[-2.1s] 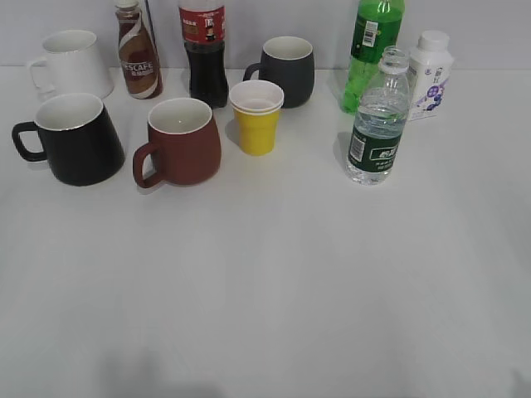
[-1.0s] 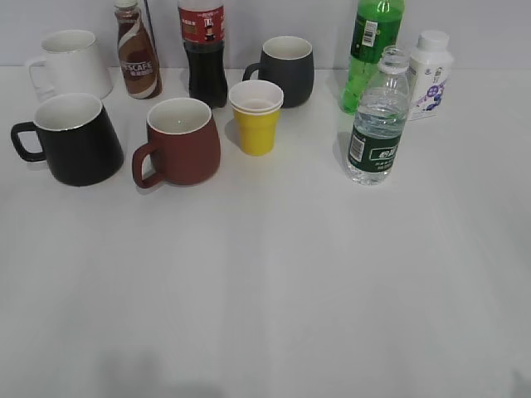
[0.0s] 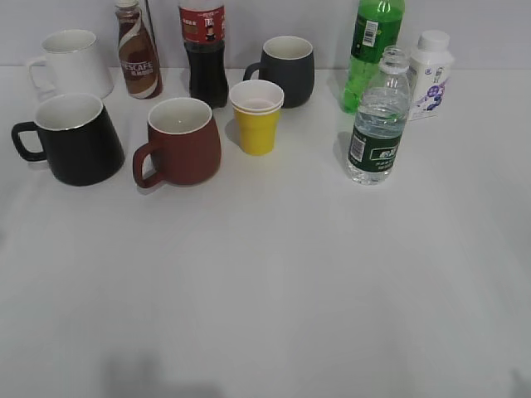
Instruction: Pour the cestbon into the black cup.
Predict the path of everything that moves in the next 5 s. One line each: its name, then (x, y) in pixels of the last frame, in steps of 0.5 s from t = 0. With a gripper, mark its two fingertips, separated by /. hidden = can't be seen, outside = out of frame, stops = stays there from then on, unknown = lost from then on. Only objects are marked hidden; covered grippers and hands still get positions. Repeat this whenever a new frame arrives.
black mug: (75, 138) (75, 138) (75, 138) (78, 135) (60, 99) (49, 82) (44, 77) (56, 82) (131, 121) (187, 153) (221, 177)
clear Cestbon water bottle: (379, 120) (379, 120) (379, 120) (379, 120) (379, 120) (380, 120) (380, 120) (370, 113) (342, 93) (320, 80) (307, 77)
robot's left gripper: outside outside/(7, 157) (12, 147)/(33, 147) (34, 132)/(38, 132) (13, 82)/(17, 82) outside outside outside (70, 72)/(74, 74) (176, 122)/(179, 124) (185, 131)/(188, 133)
robot's right gripper: outside outside outside outside outside (434, 73)/(491, 63) (385, 144)/(432, 140) (357, 130)/(398, 130) (332, 131)/(364, 122) (313, 88)/(337, 46) (320, 94)/(325, 46)

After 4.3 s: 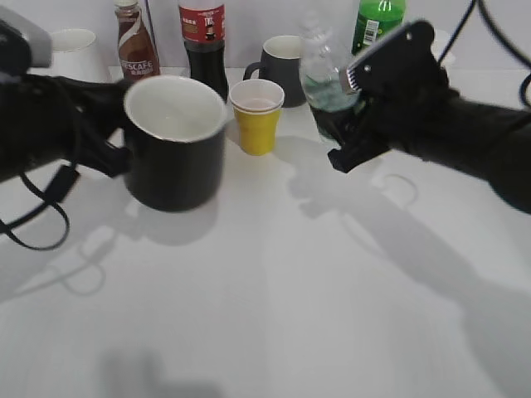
black mug: (173, 143) (206, 167) (219, 182) (217, 189) (217, 198) (215, 176) (117, 80) (60, 110) (73, 146) stops
clear Cestbon water bottle: (326, 81) (313, 78) (308, 75) (309, 72) (307, 67) (297, 63) (324, 61) (339, 77) (344, 82) (344, 82) (357, 80)
robot's left gripper: (134, 95)/(137, 97) (185, 130)/(188, 131) (184, 137)/(188, 139) (183, 143)/(186, 145) (183, 149)/(186, 151) (183, 133)/(186, 135) (58, 51)/(62, 51) (10, 97)/(13, 97) (28, 135)/(31, 135) (23, 131)/(36, 131) (16, 151)/(35, 151)
robot's right gripper: (322, 117)/(352, 92) (317, 94)/(329, 46) (322, 89)/(323, 43) (320, 83)/(321, 36) (319, 77)/(321, 30) (302, 87)/(316, 39) (311, 94)/(344, 76) (324, 99)/(359, 88) (328, 105)/(362, 95) stops

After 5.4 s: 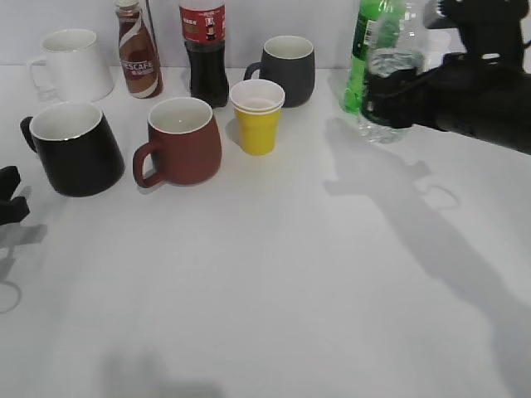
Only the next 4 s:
clear Cestbon water bottle: (394, 73) (384, 115) (372, 123) stops
robot's left gripper: outside/(14, 174) outside outside outside outside stops
robot's right gripper: (375, 89)/(411, 85) (366, 139)/(397, 135) (354, 109)/(401, 97) (430, 5)/outside outside outside stops

